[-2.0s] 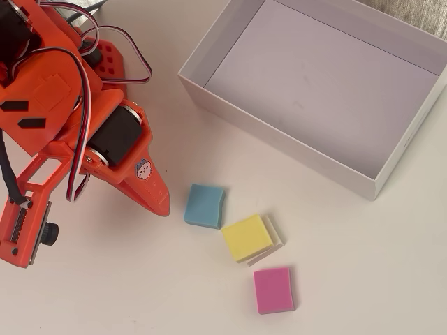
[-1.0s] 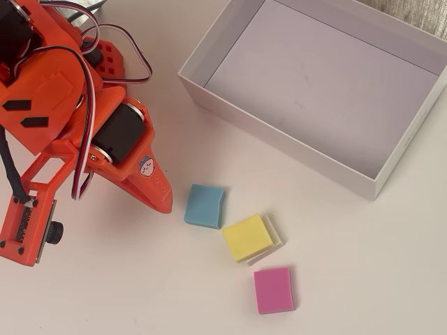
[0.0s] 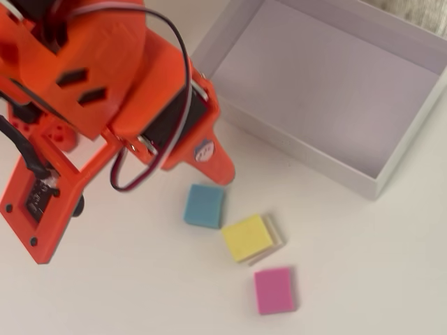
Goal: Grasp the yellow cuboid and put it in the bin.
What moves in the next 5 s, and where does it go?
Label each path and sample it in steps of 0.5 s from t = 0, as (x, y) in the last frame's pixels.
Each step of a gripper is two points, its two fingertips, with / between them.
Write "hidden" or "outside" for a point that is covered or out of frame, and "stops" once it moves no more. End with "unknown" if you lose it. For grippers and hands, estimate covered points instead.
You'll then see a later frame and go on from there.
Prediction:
gripper: (201, 155)/(219, 172) (197, 204)/(222, 247) (220, 231)/(246, 276) (221, 223)/(248, 267) (224, 220)/(252, 263) (228, 217)/(251, 251) (230, 226)/(250, 258) (229, 229)/(244, 253) (229, 234)/(242, 257) (229, 239)/(238, 255) (233, 246)/(242, 261)

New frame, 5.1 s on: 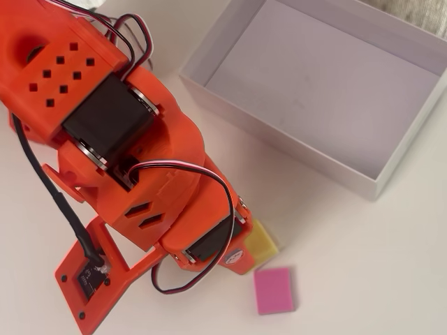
yellow cuboid: (254, 245) (311, 191) (335, 68) (321, 82) (307, 114) stops
gripper: (236, 245)/(245, 260) (288, 195)/(303, 202) (319, 80)/(338, 73) (304, 86)/(341, 70) (340, 127)/(424, 91) (170, 266)/(190, 263) (140, 231)/(167, 255) (149, 223)/(162, 233) (148, 217)/(148, 217) stops

